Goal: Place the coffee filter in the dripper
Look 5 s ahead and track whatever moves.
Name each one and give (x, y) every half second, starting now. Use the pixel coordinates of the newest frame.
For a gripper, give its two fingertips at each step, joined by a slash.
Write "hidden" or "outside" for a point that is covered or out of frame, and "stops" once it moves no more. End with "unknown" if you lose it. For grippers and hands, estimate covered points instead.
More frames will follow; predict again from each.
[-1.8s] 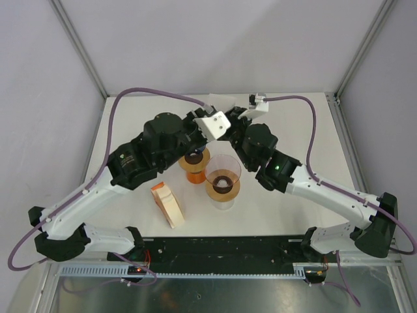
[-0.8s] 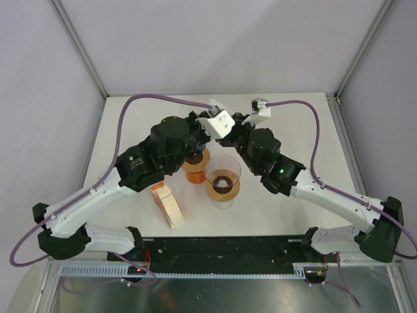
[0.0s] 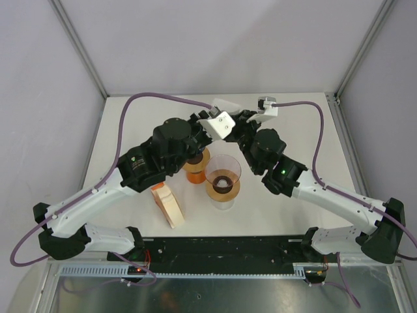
white paper coffee filter: (225, 113) (219, 124) (219, 127) (218, 127) (214, 127) (219, 140) (220, 148) (217, 151) (212, 153) (220, 149) (226, 153)
left gripper: (218, 112)/(221, 115) (212, 113)/(216, 117) (215, 117)/(218, 121) (214, 117)/(217, 121) (210, 118)/(213, 122) (215, 131)/(218, 135) (213, 138)/(216, 142) (208, 140)/(211, 144) (201, 126)/(210, 139) (196, 105)/(213, 135) (192, 98)/(209, 131)
right gripper: (231, 121)/(224, 135) (225, 128)/(217, 141) (227, 129)/(220, 144) (232, 127)/(226, 143) (233, 140)/(221, 163) (235, 167)/(213, 171) (234, 166)/(214, 161) (231, 161)/(218, 154) (229, 163)/(220, 159) (228, 161)/(222, 161) (227, 170)/(222, 174)

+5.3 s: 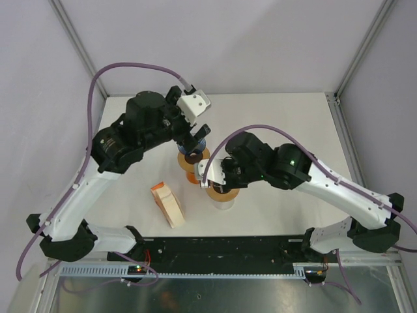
white paper coffee filter: (223, 163) (222, 171) stops
left gripper: (190, 99)/(208, 128) (195, 109)/(212, 135) (194, 110)/(209, 132) (184, 113)/(200, 131) (174, 117)/(189, 131) (175, 122)/(190, 135) (186, 134)/(197, 148) (196, 146)/(204, 161) (211, 152)/(213, 171) (218, 153)/(215, 172) (214, 151)/(210, 167)
right gripper: (225, 179)/(221, 185) (227, 177)/(220, 185) (233, 184)/(216, 186) (233, 181)/(219, 180) (230, 176)/(221, 175) (229, 177)/(223, 179) (228, 166)/(228, 177) (228, 155)/(233, 176) (226, 148)/(236, 175) stops

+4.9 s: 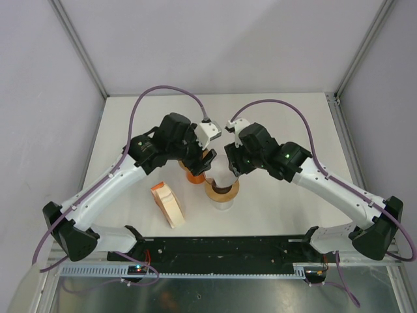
left gripper: (214, 152)/(209, 168) (214, 147)/(211, 163) (214, 147)/(210, 164) (213, 149)/(209, 165) (212, 150)/(208, 166) (212, 150)/(208, 166) (212, 150)/(208, 166) (212, 150)/(207, 166) (210, 148)/(205, 164) (196, 135)/(193, 153) (188, 128)/(184, 149)
right gripper: (228, 149)/(235, 175) (225, 156)/(235, 179) (212, 189)/(231, 200) (201, 194)/(225, 203) (201, 193)/(223, 200) (204, 190)/(223, 197) (204, 190)/(223, 201) (203, 191)/(224, 208) (207, 190)/(227, 208) (217, 179)/(228, 187) (220, 176)/(226, 180)

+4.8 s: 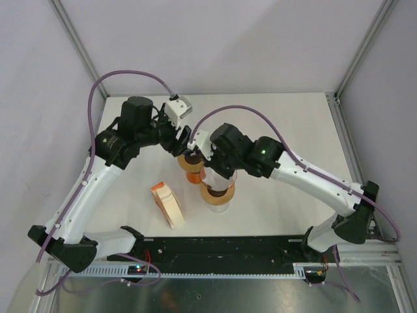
left gripper: (188, 128)/(184, 149) (187, 128)/(182, 149) (187, 129)/(182, 150) (185, 134)/(180, 154) (176, 158)/(167, 175) (168, 178)/(156, 192) (164, 177)/(152, 192) (157, 178)/(147, 191) (155, 179)/(146, 191) stops
right gripper: (221, 173)/(227, 178) (218, 181)/(224, 184) (217, 181)/(224, 184) (217, 178)/(226, 183) (215, 175)/(230, 185) (212, 175)/(232, 188) (192, 192)/(213, 204) (163, 216)/(185, 225) (149, 223)/(170, 233) (149, 217)/(168, 230) (150, 210)/(167, 226)

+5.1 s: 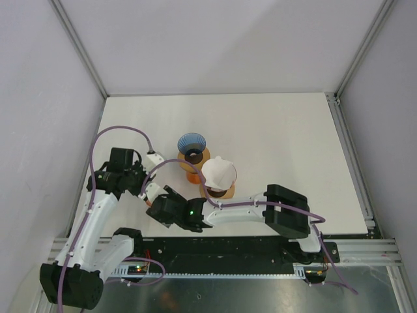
left gripper: (152, 179)/(144, 193) (151, 179)/(143, 193) (150, 179)/(142, 194) (150, 179)/(141, 194) (150, 179)/(141, 194) (151, 179)/(142, 194) (153, 176)/(144, 193) (157, 172)/(145, 192) stops
right gripper: (150, 209)/(167, 224) (157, 204)/(161, 217) (166, 200)/(158, 222) (168, 202)/(157, 232) (155, 222)/(163, 241) (150, 225)/(165, 241) (151, 220)/(166, 238) (150, 225)/(167, 242) (152, 214)/(169, 231) (147, 206)/(162, 224) (142, 199)/(156, 219)

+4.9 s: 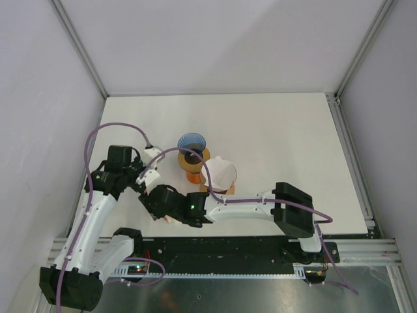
right gripper: (143, 199)/(156, 218) (140, 202)/(155, 221) (138, 205)/(154, 224) (139, 202)/(155, 221) (139, 200)/(155, 220) (150, 195)/(152, 218) (160, 191)/(149, 216) stops

